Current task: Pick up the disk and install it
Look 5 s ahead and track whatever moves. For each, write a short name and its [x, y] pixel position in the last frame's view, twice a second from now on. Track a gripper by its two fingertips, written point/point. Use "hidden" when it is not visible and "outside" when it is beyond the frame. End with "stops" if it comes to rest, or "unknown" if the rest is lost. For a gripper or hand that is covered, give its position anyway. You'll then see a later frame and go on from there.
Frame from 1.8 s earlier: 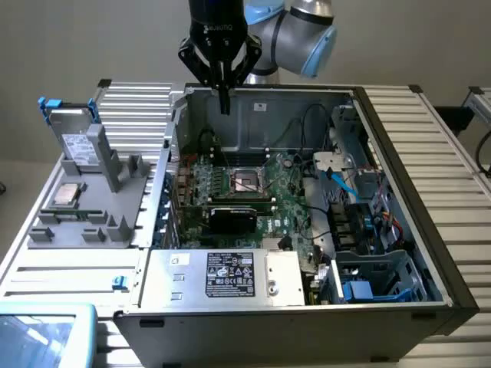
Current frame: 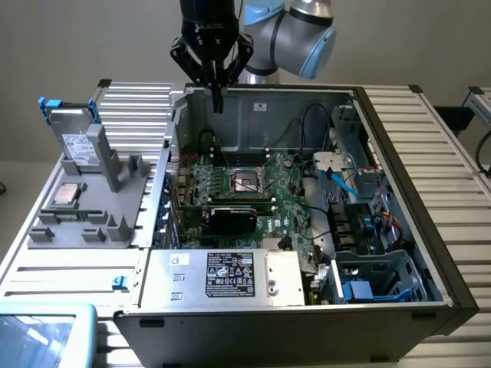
black two-finger robot gripper: [216, 112]/[220, 112] [203, 110]/[207, 110] [190, 108]/[194, 108] [177, 105]/[181, 105] [164, 103]/[168, 103] [151, 101]/[155, 101] [138, 100]/[142, 100] [126, 98]/[130, 98] [115, 96]/[119, 96] [103, 94]/[107, 94] [92, 92]/[96, 92]

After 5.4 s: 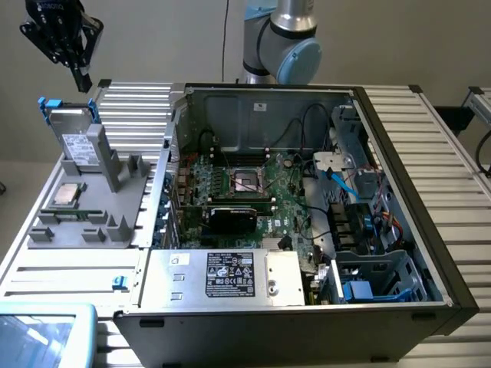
black two-finger robot gripper: [83, 90]/[87, 90] [73, 89]/[78, 89] [64, 88]/[69, 88] [57, 86]/[61, 86] [49, 85]/[53, 85] [43, 84]/[47, 84] stops

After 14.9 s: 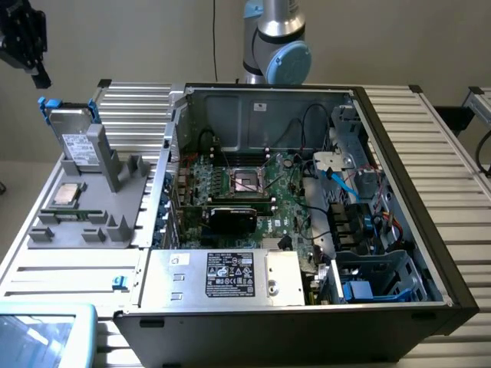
black two-finger robot gripper: [46, 85]/[43, 87] [46, 85]/[43, 88] [46, 85]/[43, 88] [46, 85]/[43, 89] [48, 84]/[41, 90] [49, 82]/[40, 92] [50, 80]/[38, 93] [51, 79]/[38, 94] [52, 82]/[39, 96] [54, 85]/[40, 99] [56, 89]/[43, 104]

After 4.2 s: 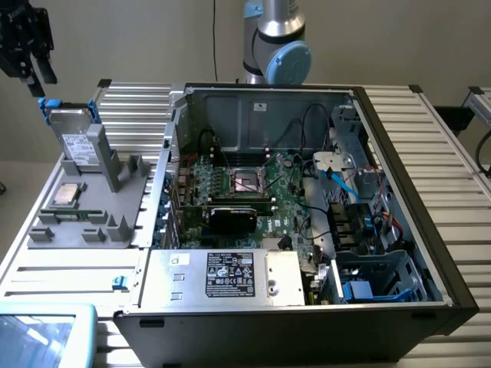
black two-finger robot gripper: [52, 83]/[39, 97] [55, 87]/[41, 101] [57, 90]/[44, 106] [60, 94]/[46, 111] [62, 99]/[49, 116] [64, 103]/[51, 120] [66, 107]/[53, 125] [68, 111]/[55, 129] stops

